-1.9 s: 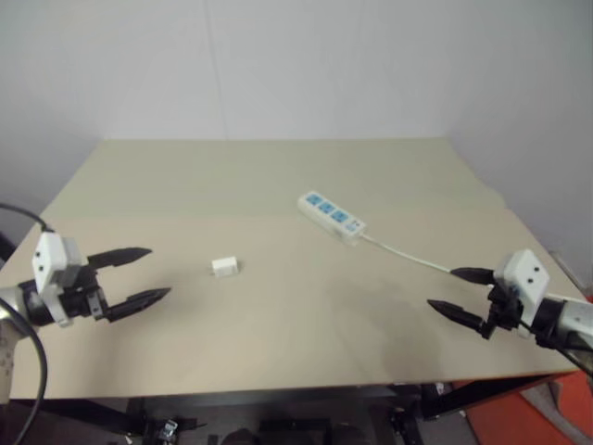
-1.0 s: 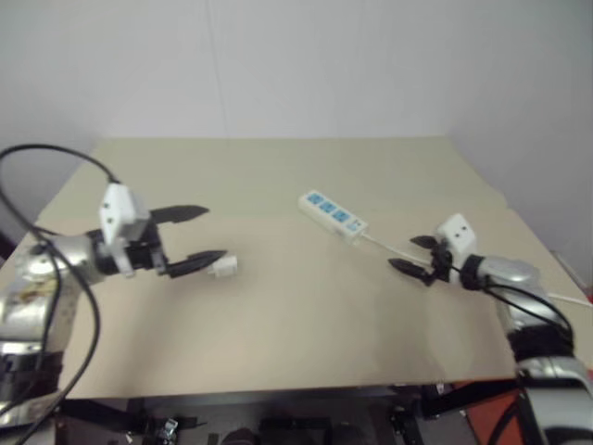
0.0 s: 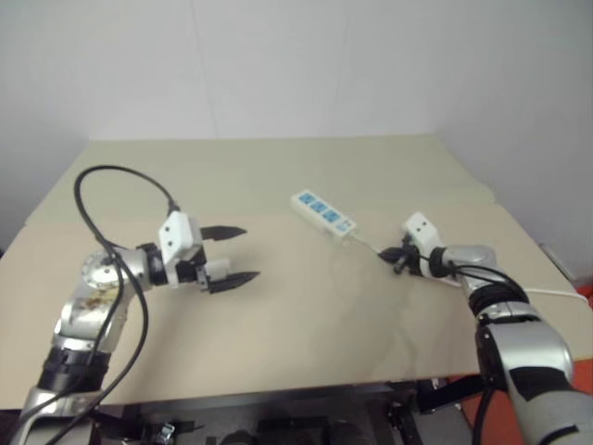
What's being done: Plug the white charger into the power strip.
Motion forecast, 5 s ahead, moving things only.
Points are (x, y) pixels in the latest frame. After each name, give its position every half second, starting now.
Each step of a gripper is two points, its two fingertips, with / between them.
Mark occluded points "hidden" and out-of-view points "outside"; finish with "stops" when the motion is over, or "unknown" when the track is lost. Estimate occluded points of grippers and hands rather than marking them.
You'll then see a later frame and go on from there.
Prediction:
white power strip with blue sockets: (323, 215) (324, 241) (324, 257) (324, 257) (324, 257) (325, 264) (331, 294) (292, 326) (286, 328) stops
left gripper: (247, 231)/(260, 273) (238, 230)/(251, 271) (233, 230)/(246, 271) (232, 231)/(245, 271) (231, 230)/(245, 269) (231, 227)/(246, 266) (233, 217)/(246, 255) (243, 220)/(250, 252) (226, 252)/(244, 280) (223, 259)/(240, 281) (236, 251)/(247, 266)
right gripper: (381, 252)/(378, 255) (381, 279)/(374, 291) (375, 278)/(356, 297) (360, 269)/(331, 281) (353, 270)/(322, 277) (355, 274)/(327, 287) (369, 291)/(351, 319) (328, 304)/(327, 342) (322, 305)/(320, 344) stops

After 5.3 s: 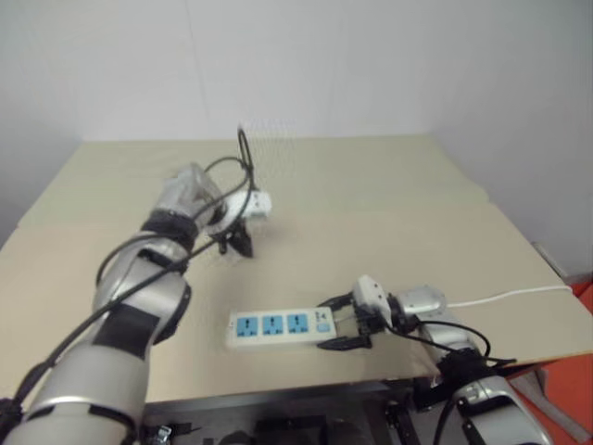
white power strip with blue sockets: (282, 329) (276, 329) (271, 325) (270, 325) (269, 325) (267, 326) (265, 327) stops
white charger: hidden (269, 231) (280, 281) (289, 297) (293, 308) (290, 311) (285, 312) (279, 316) stops
left gripper: (244, 247)/(251, 257) (287, 210)/(289, 223) (295, 261)/(295, 275) (303, 275)/(303, 290) (307, 286)/(307, 301) (304, 290)/(304, 305) (299, 292)/(299, 307) (292, 298)/(291, 313) (282, 298)/(283, 317) (268, 295)/(270, 323) (257, 290)/(263, 329)
right gripper: (317, 306)/(316, 345) (311, 305)/(310, 344) (307, 302)/(306, 340) (306, 302)/(304, 340) (304, 302)/(303, 340) (303, 303)/(301, 341) (300, 304)/(299, 341) stops

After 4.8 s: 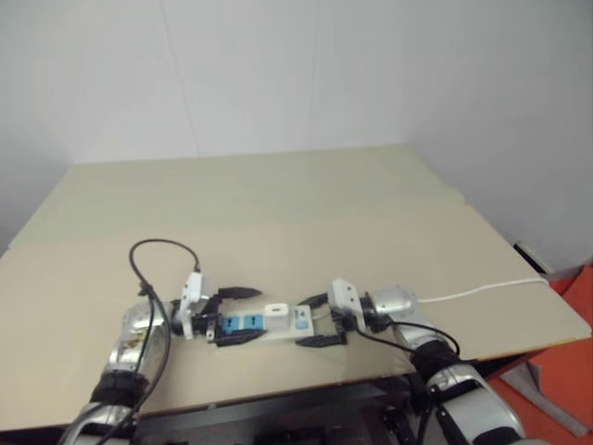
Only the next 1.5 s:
white power strip with blue sockets: (262, 327) (263, 324) (275, 318) (276, 316)
white charger: (276, 317) (278, 315) (291, 310) (292, 308)
left gripper: (262, 292)/(267, 331) (240, 286)/(248, 326) (186, 282)/(194, 324) (157, 292)/(165, 336)
right gripper: (297, 304)/(295, 342) (301, 302)/(299, 341) (336, 299)/(336, 342) (392, 299)/(398, 345)

